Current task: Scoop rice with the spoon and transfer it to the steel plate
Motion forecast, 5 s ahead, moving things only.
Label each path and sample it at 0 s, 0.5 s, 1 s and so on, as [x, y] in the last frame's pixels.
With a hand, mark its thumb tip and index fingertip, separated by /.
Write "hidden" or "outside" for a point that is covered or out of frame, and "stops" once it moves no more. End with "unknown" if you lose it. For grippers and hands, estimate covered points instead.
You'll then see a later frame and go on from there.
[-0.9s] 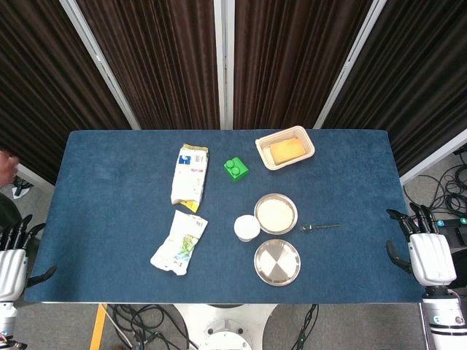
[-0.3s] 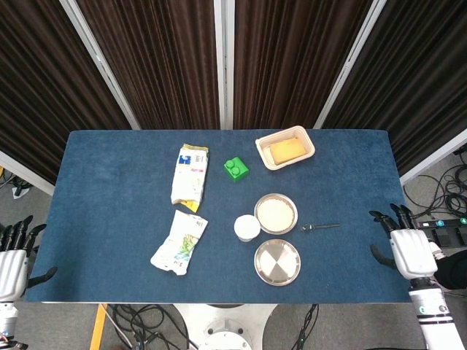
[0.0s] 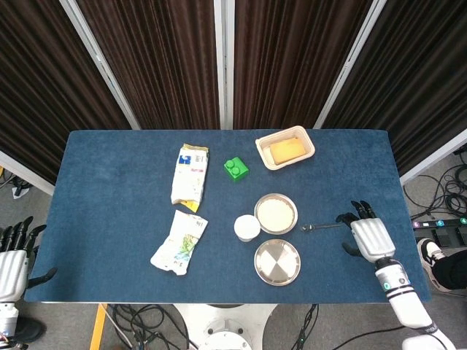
metal spoon: [319, 227] [319, 227] [319, 227] [319, 227] [320, 225] [317, 217] [305, 210] [283, 207] [281, 208] [289, 207] [284, 209]
right robot hand: [344, 244]/[336, 220] [331, 233]/[325, 221] [324, 230]/[318, 221] [323, 230]/[319, 222] [323, 228]/[319, 221] [322, 218]/[317, 210] [308, 211]/[302, 202] [284, 208]/[278, 199] [282, 209]/[275, 201] [291, 208]/[284, 199] [287, 209]/[279, 199]

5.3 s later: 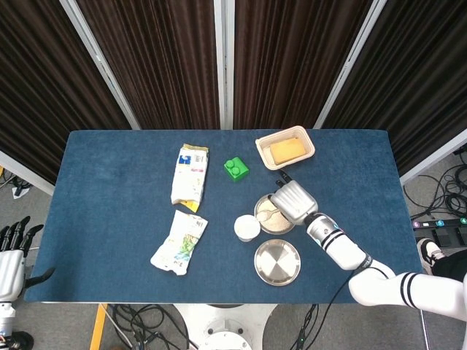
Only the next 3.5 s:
metal spoon: [276, 211] [261, 214] [255, 210] [253, 212] [255, 213] [261, 216] [274, 233] [285, 248]
right robot hand: [279, 212]/[271, 200] [264, 214]/[258, 203] [259, 210]/[257, 202] [258, 210]/[255, 204] [261, 210]/[259, 204] [265, 214]/[262, 206] [276, 233]/[267, 224] [286, 249]/[276, 240]

